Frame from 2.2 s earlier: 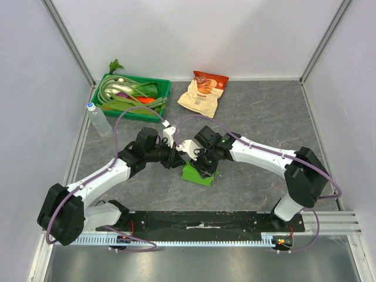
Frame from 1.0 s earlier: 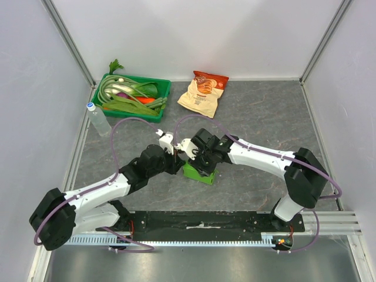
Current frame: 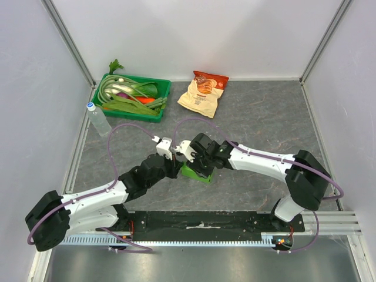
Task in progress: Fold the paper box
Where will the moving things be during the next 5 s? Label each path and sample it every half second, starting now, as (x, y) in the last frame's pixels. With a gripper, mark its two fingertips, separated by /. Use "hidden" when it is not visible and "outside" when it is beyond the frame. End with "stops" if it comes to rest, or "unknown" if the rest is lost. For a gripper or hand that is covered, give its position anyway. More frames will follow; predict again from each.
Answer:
robot's right gripper: (199, 174)/(201, 170) (199, 174)/(201, 170) (199, 174)/(200, 170) (199, 174)/(201, 170) (199, 174)/(201, 169) (199, 174)/(207, 162) (214, 166)/(218, 163) (213, 168)/(216, 165) (213, 167)/(213, 167) (211, 169)/(211, 169) (210, 169)/(210, 169)

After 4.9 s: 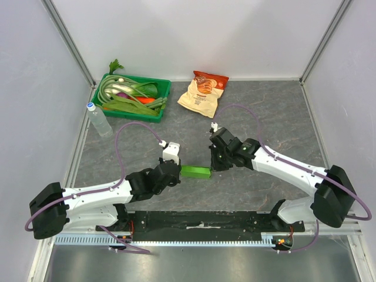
robot's left gripper: (180, 168)/(180, 168) (180, 168)/(180, 168) (180, 168)/(180, 168) (181, 169)/(181, 169) (181, 168)/(181, 168) (181, 168)/(181, 168) (181, 168)/(181, 168) (181, 169)/(181, 169) (172, 180)/(182, 183) (172, 165)/(183, 161) (179, 169)/(186, 165)
robot's right gripper: (210, 170)/(210, 170) (209, 167)/(209, 167) (210, 167)/(210, 167) (211, 171)/(211, 171) (207, 166)/(224, 167) (203, 162)/(211, 173) (203, 163)/(207, 174) (204, 165)/(206, 172) stops

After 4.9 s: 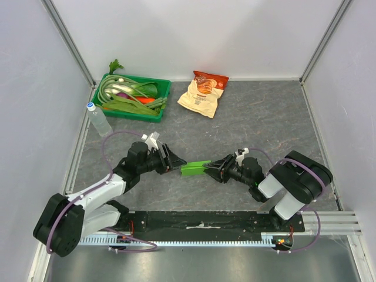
green paper box: (196, 168) (196, 168) (196, 168) (196, 168) (195, 168) (193, 168) (191, 169) (192, 168) (195, 165) (210, 152) (234, 133)
robot's left gripper: (178, 166)/(186, 163) (181, 173)/(185, 171) (179, 162)/(187, 159) (180, 172)/(185, 170) (180, 172)/(185, 170) (178, 175)/(183, 174) (161, 150)/(171, 150) (133, 149)/(144, 154) (135, 152)/(146, 157) (135, 153)/(146, 158) (138, 156)/(149, 163)
robot's right gripper: (204, 166)/(204, 170) (204, 167)/(204, 171) (204, 166)/(204, 171) (204, 166)/(206, 172) (206, 159)/(213, 163) (211, 168)/(218, 170) (191, 161)/(203, 150) (189, 174)/(195, 156) (186, 177)/(191, 159) (204, 158)/(214, 143) (237, 142)/(250, 133)

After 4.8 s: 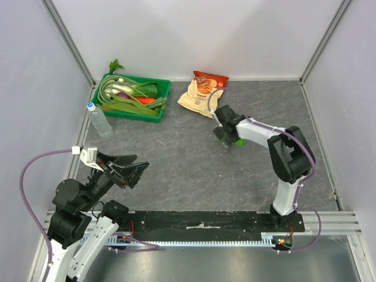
green paper box: (233, 134) (236, 131) (236, 131) (238, 131) (253, 126) (275, 119) (286, 119) (290, 121) (295, 122) stops
robot's left gripper: (137, 154)/(148, 161) (137, 157)/(149, 165) (138, 158)/(149, 166) (137, 159)/(149, 167) (139, 159)/(152, 167) (141, 157)/(155, 166) (145, 154)/(159, 164) stops
robot's right gripper: (231, 144)/(244, 133) (223, 136)/(241, 132) (213, 133)/(225, 134) (222, 130)/(232, 131) (239, 124)/(250, 126) (261, 120)/(271, 120) (272, 125)/(282, 122) (278, 128)/(287, 124) (285, 131)/(294, 127) (286, 131)/(297, 128) (286, 128)/(298, 125)

